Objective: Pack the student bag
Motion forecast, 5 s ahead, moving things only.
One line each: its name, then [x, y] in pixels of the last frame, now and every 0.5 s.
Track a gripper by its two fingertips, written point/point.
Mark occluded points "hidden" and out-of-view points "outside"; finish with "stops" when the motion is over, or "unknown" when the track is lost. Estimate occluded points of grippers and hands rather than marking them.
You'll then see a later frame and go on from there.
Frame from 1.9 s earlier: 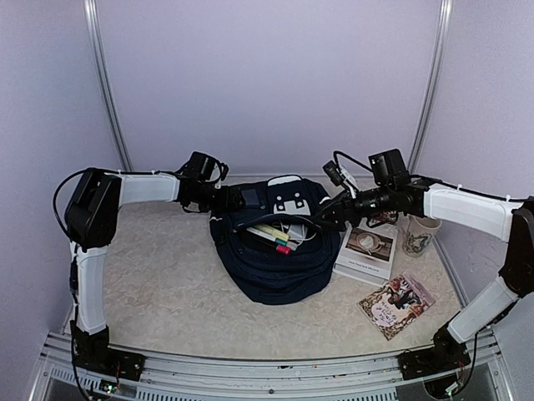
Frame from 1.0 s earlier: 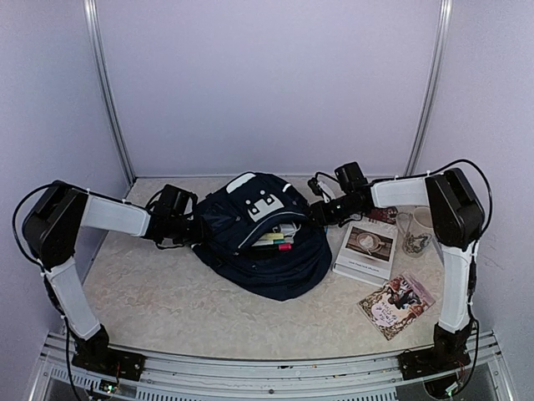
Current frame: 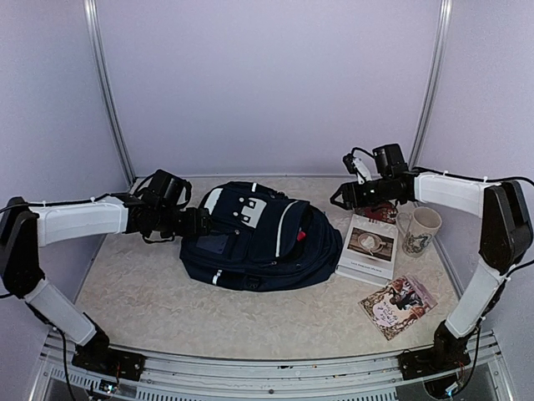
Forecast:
navy blue backpack: [262, 238] [255, 239] stops
robot's left gripper: [183, 229]/[213, 226] [181, 261]/[205, 257] [184, 271]/[207, 271] [191, 238]/[222, 241] [209, 233]/[239, 238] [210, 243]/[240, 250] [207, 244]/[238, 250] [206, 243]/[236, 249] [216, 242]/[245, 253] [246, 241]/[265, 265] [271, 246]/[274, 252]
robot's right gripper: [331, 201]/[344, 199] [313, 228]/[317, 229] [311, 209]/[319, 209] [308, 230]/[323, 226] [280, 270]/[295, 266] [272, 260]/[286, 258] [283, 257]/[289, 256] [279, 259]/[287, 258] [277, 255]/[277, 255] [285, 254]/[285, 254] [288, 256]/[288, 256]

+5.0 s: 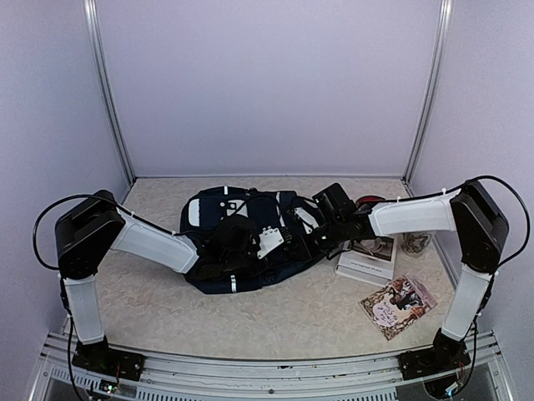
navy blue backpack: [251, 241] [251, 241] [251, 241] [251, 241] [252, 241] [254, 241] [256, 241] [257, 241] [232, 240] [207, 254] [206, 253]
robot's left gripper: [273, 250]/[273, 251] [274, 251]/[275, 252] [274, 251]/[275, 252] [273, 251]/[274, 252] [273, 251]/[274, 252] [273, 251]/[274, 253] [275, 249]/[275, 251] [254, 243]/[269, 265] [209, 272]/[224, 278] [218, 263]/[229, 273] [213, 269]/[230, 285]
robot's right gripper: [288, 255]/[288, 255] [284, 260]/[289, 260] [280, 253]/[288, 252] [285, 254]/[290, 253] [288, 254]/[288, 254] [312, 245]/[312, 245] [316, 228]/[316, 228] [310, 237]/[310, 237] [283, 250]/[283, 250] [231, 278]/[231, 278] [237, 278]/[237, 278]

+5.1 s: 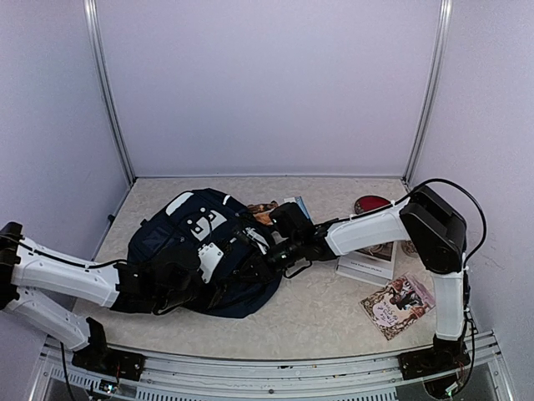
navy blue backpack: [206, 253] [211, 251] [222, 252] [232, 253] [240, 254] [229, 265] [219, 275] [224, 267] [230, 261] [230, 259] [231, 256]
dog picture book: [274, 217] [274, 217] [274, 217] [274, 216] [275, 215] [280, 214] [285, 215] [281, 210] [278, 204] stops
robot's left gripper: [217, 267]/[233, 281] [221, 265]/[236, 282] [235, 271]/[235, 272] [245, 277]/[246, 278] [197, 237]/[219, 247] [163, 257]/[180, 247] [183, 202]/[206, 192] [217, 244]/[234, 259] [225, 267]/[239, 291] [241, 279]/[242, 280] [244, 271]/[244, 272]
robot's right gripper: [238, 278]/[238, 278] [246, 269]/[246, 269] [258, 262]/[258, 261] [297, 230]/[297, 229] [300, 241]/[300, 241] [285, 264]/[285, 264] [243, 305]/[243, 305] [250, 289]/[250, 289] [260, 283]/[260, 283] [265, 280]/[265, 280] [274, 251]/[274, 251]

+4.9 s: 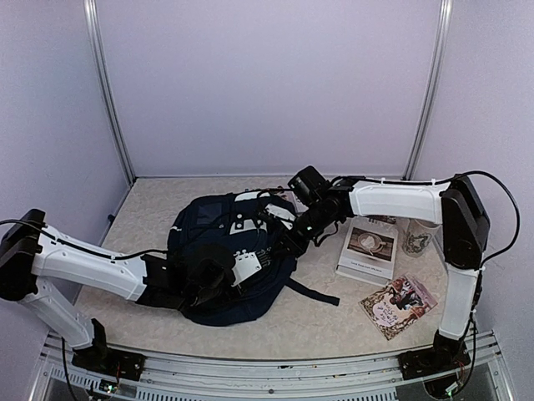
navy blue backpack: [232, 256] [226, 259] [226, 261] [226, 261] [225, 261] [225, 264] [224, 264] [226, 263] [238, 256] [256, 246] [264, 239]
robot's left gripper: [244, 272]/[245, 273] [235, 279]/[236, 280] [235, 281]/[235, 282] [235, 281]/[235, 282] [235, 281]/[235, 282] [236, 283]/[237, 285] [239, 208]/[254, 223] [182, 219]/[202, 212] [186, 257]/[203, 254] [210, 223]/[235, 239] [225, 161]/[248, 197]
robot's right gripper: [275, 252]/[275, 252] [289, 228]/[296, 218] [288, 237]/[291, 232] [277, 251]/[280, 245] [275, 253]/[276, 252] [278, 253]/[278, 253] [278, 255]/[279, 255] [280, 254]/[280, 253] [288, 227]/[288, 226] [288, 197]/[288, 197] [275, 185]/[275, 185]

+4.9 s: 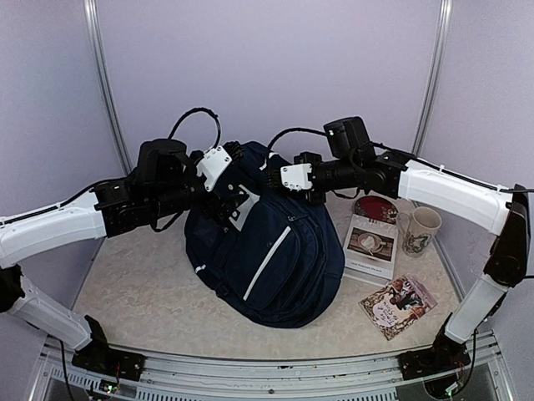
navy blue backpack: [264, 238] [263, 241] [266, 255] [265, 256] [265, 257] [265, 258] [267, 253] [260, 251] [253, 249] [250, 252] [249, 254]
robot's left gripper: [222, 166]/[248, 199] [234, 156]/[243, 197] [256, 191]/[256, 195] [236, 158]/[244, 184] [245, 148]/[262, 156] [262, 162]/[270, 166] [236, 183]/[236, 183] [207, 143]/[228, 176] [213, 154]/[229, 200] [216, 162]/[222, 206] [226, 180]/[225, 225]
robot's right gripper: [278, 183]/[278, 183] [269, 189]/[269, 189] [273, 195]/[273, 194] [275, 197]/[275, 196] [274, 198]/[274, 197] [275, 198]/[275, 197] [283, 174]/[283, 173] [263, 132]/[263, 132] [242, 180]/[242, 179] [239, 195]/[239, 195] [240, 199]/[240, 199]

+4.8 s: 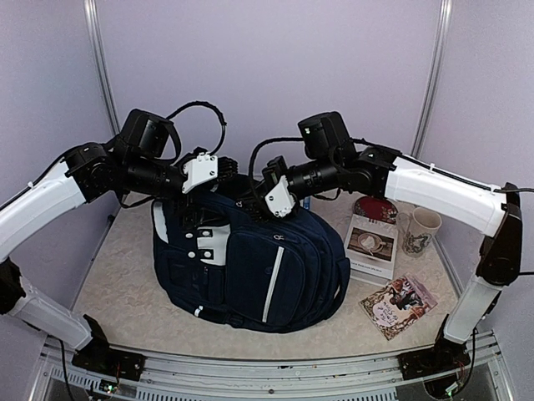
navy blue backpack: [249, 254] [251, 254] [252, 254] [249, 249] [240, 231] [243, 219] [254, 223] [259, 224] [260, 224] [258, 224] [244, 240]
robot's left gripper: [225, 177]/[226, 220] [225, 192]/[220, 237] [233, 197]/[234, 227] [229, 209]/[230, 212] [189, 186]/[191, 190] [189, 189]/[198, 208] [210, 140]/[228, 188] [251, 156]/[262, 172] [255, 162]/[266, 179] [244, 170]/[246, 173] [207, 175]/[209, 178]
robot's right gripper: [239, 200]/[239, 200] [239, 195]/[239, 195] [243, 198]/[242, 198] [248, 196]/[248, 196] [292, 175]/[292, 175] [307, 157]/[307, 157] [276, 129]/[276, 129] [268, 135]/[268, 135] [267, 139]/[267, 138] [279, 148]/[279, 147] [318, 192]/[318, 192]

